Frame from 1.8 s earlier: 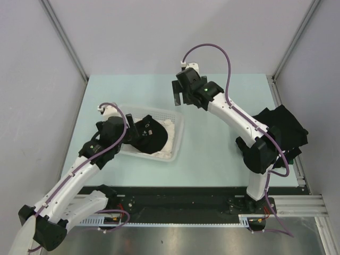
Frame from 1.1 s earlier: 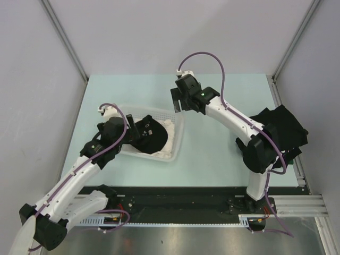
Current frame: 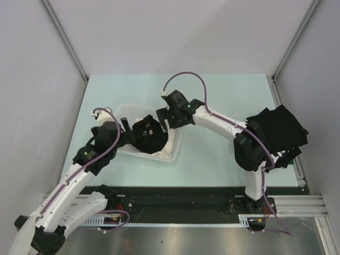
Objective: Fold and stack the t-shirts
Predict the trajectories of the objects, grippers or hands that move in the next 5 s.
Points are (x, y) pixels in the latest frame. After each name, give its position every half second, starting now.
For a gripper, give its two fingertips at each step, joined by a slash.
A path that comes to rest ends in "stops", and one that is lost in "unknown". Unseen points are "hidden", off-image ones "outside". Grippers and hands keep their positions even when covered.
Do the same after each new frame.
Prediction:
black t-shirt with small print: (148, 135) (148, 135) (149, 135) (145, 135) (142, 135) (139, 135) stops
robot's right gripper: (163, 131)/(178, 126) (160, 128)/(173, 124) (160, 131)/(167, 129) (157, 130)/(157, 130) (144, 123)/(144, 123) (146, 131)/(150, 130) (154, 123)/(161, 121) (160, 132)/(167, 129) (161, 138)/(167, 133) (167, 135)/(167, 135) (161, 107)/(161, 107)

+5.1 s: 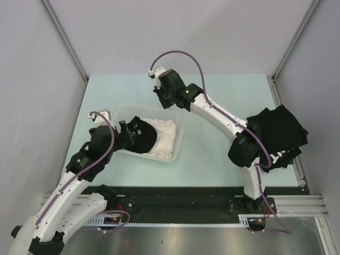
white plastic basket: (149, 133) (149, 133) (149, 133) (149, 133) (149, 133) (150, 132) (152, 131) (155, 130) (156, 129) stops
black t-shirt with small print: (139, 135) (139, 135) (139, 135) (139, 135) (140, 135) (142, 135) (140, 131) (137, 127) (143, 127) (150, 127) (150, 127)
white t-shirt: (157, 138) (157, 138) (157, 138) (157, 138) (157, 138) (158, 139) (161, 136) (164, 123) (183, 101) (202, 84) (205, 86)
robot's left gripper: (111, 138)/(130, 133) (112, 137)/(131, 133) (113, 136)/(131, 132) (113, 136)/(131, 131) (112, 136)/(131, 131) (111, 137)/(130, 133) (111, 137)/(130, 133) (112, 138)/(131, 133) (115, 138)/(133, 133) (118, 136)/(136, 132) (118, 136)/(136, 132)
robot's right gripper: (163, 102)/(163, 102) (169, 122)/(174, 120) (170, 129)/(176, 126) (166, 134)/(172, 130) (166, 138)/(171, 134) (168, 142)/(170, 141) (168, 136)/(168, 136) (159, 81)/(159, 81) (199, 62)/(199, 62) (219, 14)/(219, 14) (219, 35)/(219, 35)

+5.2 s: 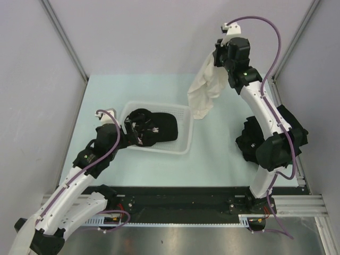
white plastic basket: (156, 127) (156, 127) (156, 127) (155, 129) (155, 129) (155, 128) (154, 120) (146, 113) (130, 111) (134, 114) (140, 119)
black t-shirt with small print: (150, 127) (150, 127) (150, 127) (149, 129) (149, 129) (149, 129) (146, 126) (138, 120) (127, 120) (129, 122) (132, 124)
white t-shirt: (207, 86) (200, 100) stops
robot's left gripper: (118, 137)/(136, 132) (119, 140)/(137, 135) (122, 143)/(139, 139) (117, 139)/(133, 135) (111, 140)/(128, 136) (113, 141)/(126, 139) (122, 135)/(122, 135) (116, 132)/(116, 132) (112, 145)/(112, 145) (113, 143)/(113, 143) (115, 142)/(115, 142)
robot's right gripper: (214, 52)/(215, 52) (208, 60)/(220, 57) (212, 66)/(225, 63) (211, 69)/(225, 67) (209, 72)/(223, 70) (210, 80)/(223, 77) (211, 80)/(224, 77) (210, 82)/(223, 79) (210, 84)/(223, 81) (207, 85)/(220, 82) (203, 86)/(215, 84)

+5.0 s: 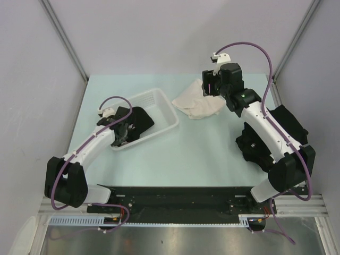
white plastic basket: (140, 119) (140, 119) (140, 119) (140, 119) (139, 123) (126, 125) (106, 132) (100, 134) (117, 128) (124, 124) (122, 125)
black t-shirt with small print: (132, 124) (132, 124) (132, 124) (132, 124) (130, 129) (120, 133) (103, 140) (97, 141) (111, 138) (118, 134) (117, 133)
robot's left gripper: (115, 142)/(115, 142) (118, 135)/(121, 134) (115, 126)/(120, 124) (111, 126)/(116, 124) (110, 128)/(115, 126) (109, 130)/(114, 128) (107, 133)/(112, 131) (106, 133)/(111, 132) (117, 132)/(122, 131) stops
robot's right gripper: (203, 86)/(216, 84) (192, 98)/(205, 95) (181, 113)/(193, 110) (176, 119)/(186, 118) (174, 120)/(175, 120) (162, 114)/(163, 114) (140, 115)/(141, 115) (131, 118)/(136, 118) (152, 107)/(158, 108) (148, 106)/(158, 107) (141, 100)/(151, 102)

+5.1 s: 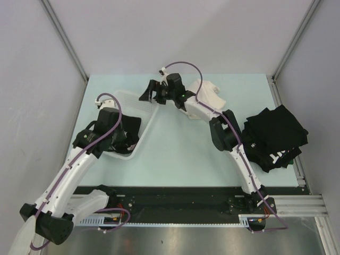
white plastic basket: (122, 125) (114, 129) (102, 138) (102, 138) (102, 138) (101, 138) (96, 137) (92, 137) (90, 137) stops
black t-shirt with small print: (117, 133) (110, 138) (100, 146) (99, 147) (99, 147) (99, 147) (96, 147) (94, 148) (92, 148) stops
robot's left gripper: (117, 133)/(122, 132) (112, 135)/(118, 134) (112, 138)/(118, 136) (122, 137)/(127, 136) (144, 133)/(145, 133) (154, 121)/(154, 121) (146, 119)/(146, 119) (133, 120)/(133, 120) (126, 120)/(126, 120) (122, 121)/(122, 121) (130, 120)/(133, 120)
robot's right gripper: (139, 100)/(150, 102) (131, 105)/(141, 108) (123, 111)/(132, 115) (148, 98)/(158, 102) (168, 99)/(179, 100) (178, 96)/(191, 97) (180, 99)/(193, 100) (180, 99)/(192, 101) (182, 101)/(194, 103) (190, 103)/(205, 103) (206, 102)/(223, 102)

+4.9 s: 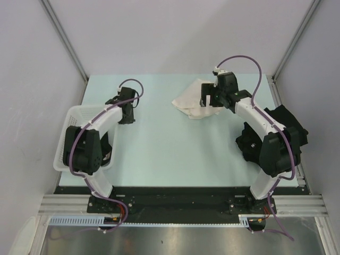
white t-shirt: (200, 100) (200, 100) (200, 100) (198, 102) (197, 104) (200, 124) (202, 143) stops
robot's left gripper: (125, 123)/(128, 123) (144, 117)/(148, 118) (151, 116)/(155, 116) (150, 120)/(154, 121) (152, 123)/(156, 123) (154, 125)/(157, 125) (155, 124)/(158, 125) (152, 121)/(157, 121) (147, 121)/(152, 121) (143, 121)/(148, 121) (141, 123)/(146, 124)
robot's right gripper: (201, 103)/(218, 103) (210, 106)/(225, 107) (213, 110)/(217, 109) (196, 87)/(196, 87) (200, 37)/(200, 37) (216, 68)/(223, 67) (212, 101)/(221, 100) (209, 134)/(218, 133) (204, 163)/(213, 162) (195, 166)/(203, 162) (200, 164)/(204, 162)

